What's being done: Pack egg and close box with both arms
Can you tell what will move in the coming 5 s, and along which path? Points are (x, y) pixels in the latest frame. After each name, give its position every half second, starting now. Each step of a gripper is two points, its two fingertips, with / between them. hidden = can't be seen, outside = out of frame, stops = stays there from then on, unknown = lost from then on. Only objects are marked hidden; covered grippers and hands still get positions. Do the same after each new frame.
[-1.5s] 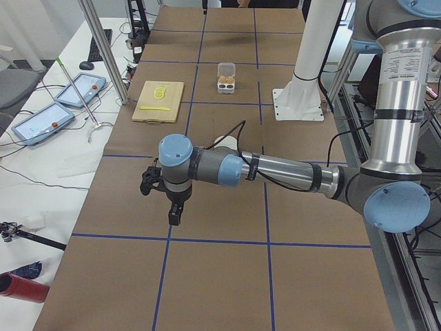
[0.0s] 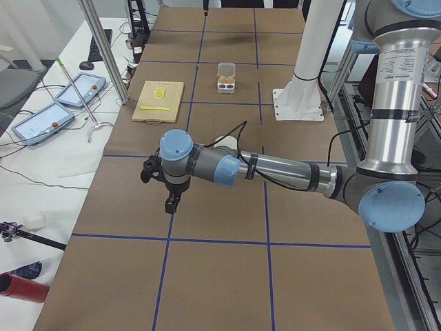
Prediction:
robot's left gripper: (174, 210)/(183, 188) (185, 179)/(193, 160) (199, 153)/(209, 137) (211, 142)/(221, 130) (219, 144)/(228, 135) (221, 142)/(229, 136) (220, 144)/(227, 139) (219, 145)/(226, 140) (218, 147)/(225, 142) stops
robot's right gripper: (206, 16)/(207, 11) (207, 18)/(207, 14) (208, 21)/(207, 16) (209, 23)/(207, 19) stops

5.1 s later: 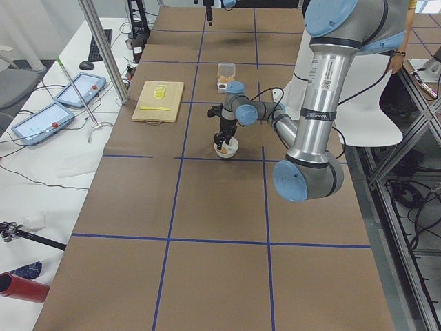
brown egg: (223, 150) (224, 150) (225, 149) (224, 143) (223, 138) (223, 128) (227, 111) (229, 99) (229, 93) (229, 87) (229, 84)
robot's left gripper: (219, 149)/(227, 145) (219, 150)/(227, 145) (220, 151)/(227, 147) (221, 151)/(226, 147) (220, 145)/(226, 141) (216, 130)/(222, 127) (221, 114)/(224, 109) (232, 98)/(232, 91) (231, 86)/(230, 79) stops

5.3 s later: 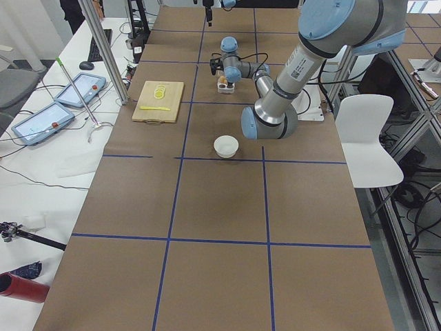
robot's left gripper: (230, 85)/(229, 79) (230, 86)/(229, 78) (229, 86)/(229, 77) (225, 88)/(226, 80) (210, 98)/(212, 89) (189, 114)/(194, 105) (185, 122)/(191, 113) (184, 123)/(190, 114) (178, 139)/(185, 130) (169, 161)/(178, 151) (162, 187)/(174, 172)
robot's right gripper: (210, 26)/(208, 22) (210, 26)/(208, 22) (210, 27)/(209, 22) (210, 34)/(209, 29) (214, 55)/(214, 52) (220, 63)/(220, 63) (222, 72)/(222, 72) (220, 72)/(220, 72) (211, 56)/(211, 56) (206, 39)/(206, 39) (204, 23)/(203, 18)

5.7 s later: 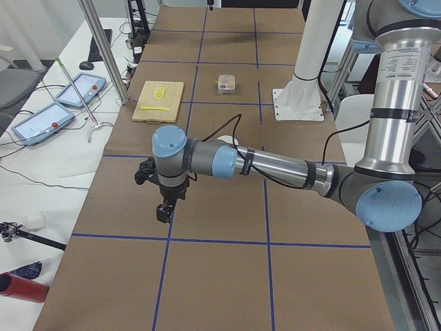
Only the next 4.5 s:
robot's left gripper: (168, 221)/(182, 200) (176, 230)/(186, 207) (172, 223)/(183, 201) (175, 226)/(185, 204) (182, 225)/(191, 202) (180, 222)/(190, 199) stops

